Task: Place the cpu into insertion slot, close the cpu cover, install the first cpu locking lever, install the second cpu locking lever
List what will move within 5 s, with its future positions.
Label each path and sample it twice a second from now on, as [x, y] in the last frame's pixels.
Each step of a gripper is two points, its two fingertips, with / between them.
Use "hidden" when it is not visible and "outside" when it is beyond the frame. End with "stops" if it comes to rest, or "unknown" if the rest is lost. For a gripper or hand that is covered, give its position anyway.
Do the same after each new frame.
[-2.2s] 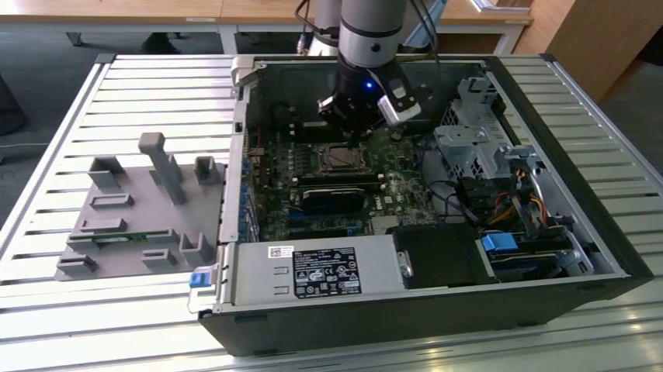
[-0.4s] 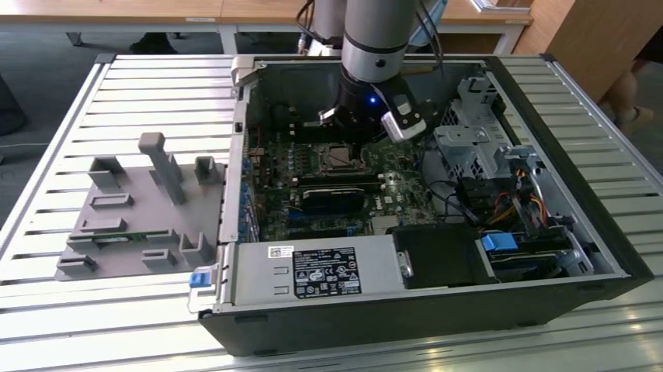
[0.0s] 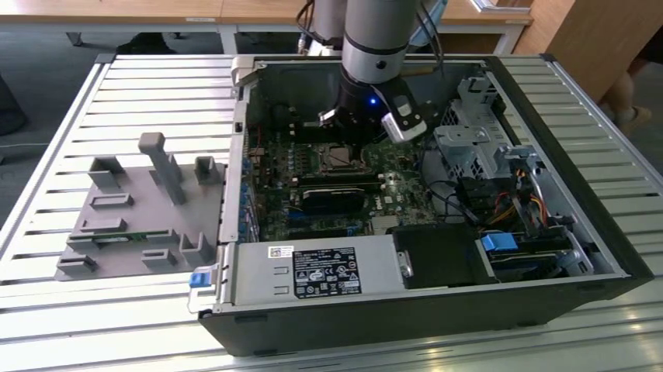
metal cpu locking lever: [362, 161] [360, 161] [357, 161] [353, 163] [348, 164] stops
gripper: [360, 173]/[360, 173] [361, 176]/[361, 176] [358, 180]/[358, 180] [350, 181]/[349, 181] [343, 182]/[342, 182] [341, 184]/[340, 184] stops

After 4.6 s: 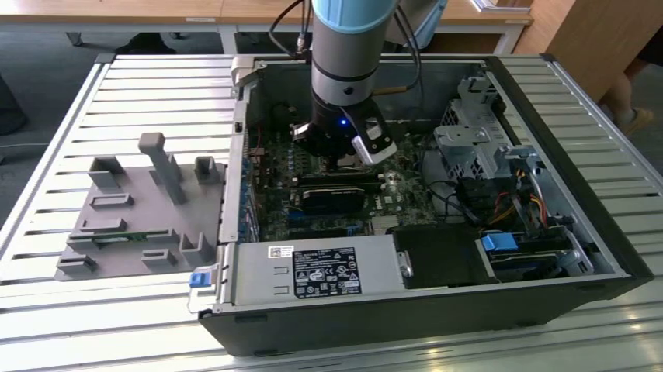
gripper: [338, 184]/[337, 184] [338, 185]/[338, 185] [338, 186]/[337, 186] [335, 187]/[335, 187] [333, 189]/[333, 189] [332, 192]/[332, 192] [329, 192]/[329, 192] stops

